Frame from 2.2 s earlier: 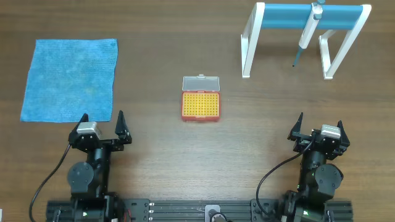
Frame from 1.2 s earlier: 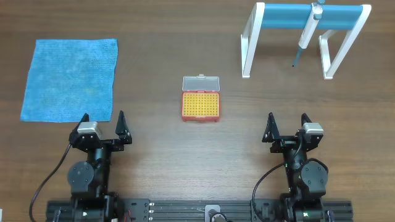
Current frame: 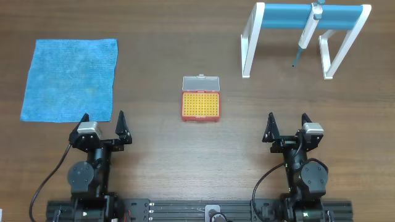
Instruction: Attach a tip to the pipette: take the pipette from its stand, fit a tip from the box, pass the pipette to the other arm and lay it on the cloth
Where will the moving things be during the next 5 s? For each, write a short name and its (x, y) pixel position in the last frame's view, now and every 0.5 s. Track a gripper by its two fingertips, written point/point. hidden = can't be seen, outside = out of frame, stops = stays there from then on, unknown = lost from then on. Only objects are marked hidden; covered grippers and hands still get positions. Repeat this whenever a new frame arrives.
robot's right gripper: (271, 114)/(301, 115) (271, 114)/(301, 115) (271, 114)/(301, 115) (271, 114)/(301, 115) (272, 114)/(303, 114) (279, 104)/(314, 106) (277, 65)/(311, 68) (294, 44)/(326, 50) (292, 39)/(325, 40) (291, 34)/(320, 33) (306, 32)/(310, 32)

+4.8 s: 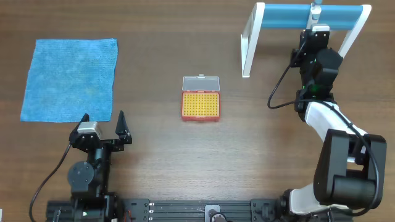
white and blue pipette: (309, 30) (307, 28) (279, 31) (251, 33) (217, 64) (217, 70) (214, 79) (206, 84) (205, 81) stops
robot's right gripper: (305, 33)/(309, 33) (302, 32)/(306, 31) (304, 30)/(307, 30) (243, 40)/(246, 38) (201, 70)/(204, 67) (210, 72)/(213, 69) (205, 81)/(208, 78) (196, 85)/(199, 82) stops

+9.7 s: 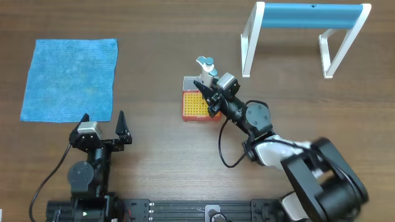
white and blue pipette: (207, 78) (196, 84) (188, 89) (190, 84) (195, 71) (193, 75) (186, 91) (184, 101) (181, 106) (178, 108) (180, 104)
yellow pipette tip: (204, 102) hidden hidden (185, 115) (182, 121) (184, 132) (187, 154) (193, 164) (192, 171) (189, 173) (189, 169)
robot's left gripper: (90, 114)/(121, 112) (90, 114)/(121, 112) (90, 114)/(121, 112) (91, 113)/(122, 112) (119, 117)/(122, 109) (144, 121)/(144, 123) (168, 115)/(164, 125) (176, 104)/(171, 113) (175, 100)/(170, 110) (185, 92)/(184, 96) (187, 91)/(187, 92)
robot's right gripper: (198, 79)/(200, 77) (188, 71)/(191, 67) (176, 98)/(177, 93) (176, 95)/(177, 91) (180, 83)/(182, 80) (179, 90)/(180, 88) (175, 110)/(176, 109) (176, 118)/(176, 117) (173, 122)/(173, 121) (169, 125)/(169, 124) (171, 122)/(171, 121)

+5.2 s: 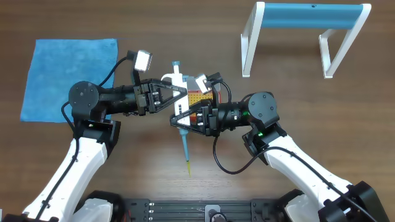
white and blue pipette: (180, 104) (181, 105) (166, 102) (139, 91) (111, 86) (98, 104) (48, 69) (47, 65) (65, 69) (67, 71) (70, 74)
yellow pipette tip: (189, 169) (189, 167) (177, 163) (162, 148) (148, 139) (131, 145) (64, 124) hidden hidden hidden hidden
robot's left gripper: (188, 91)/(187, 92) (187, 92)/(187, 93) (172, 88)/(172, 89) (158, 81)/(158, 81) (109, 72)/(109, 71) (92, 92)/(96, 89) (46, 55)/(52, 53) (48, 57)/(53, 56) (69, 64)/(74, 64) (70, 61)/(74, 61) (73, 65)/(78, 65)
robot's right gripper: (171, 122)/(171, 121) (170, 129)/(169, 120) (201, 99)/(202, 95) (225, 79)/(240, 74) (244, 69)/(262, 66) (243, 67)/(259, 67) (240, 67)/(257, 67) (234, 71)/(250, 71) stops

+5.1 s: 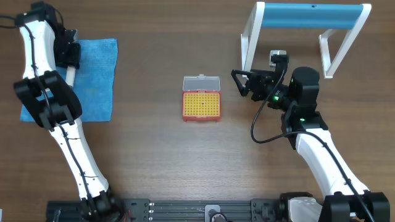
white and blue pipette: (71, 75) (79, 76) stops
robot's left gripper: (73, 65)/(78, 65) (61, 67)/(88, 66) (44, 52)/(76, 49) (32, 85)/(74, 79) (65, 170)/(102, 155) (63, 174)/(99, 157) stops
robot's right gripper: (233, 72)/(249, 71) (233, 72)/(249, 71) (235, 69)/(252, 70) (266, 52)/(289, 48) (283, 115)/(316, 106) (266, 136)/(294, 126) (266, 136)/(294, 126) (265, 132)/(298, 119) (268, 118)/(298, 111) (273, 117)/(304, 111) (273, 117)/(304, 111)

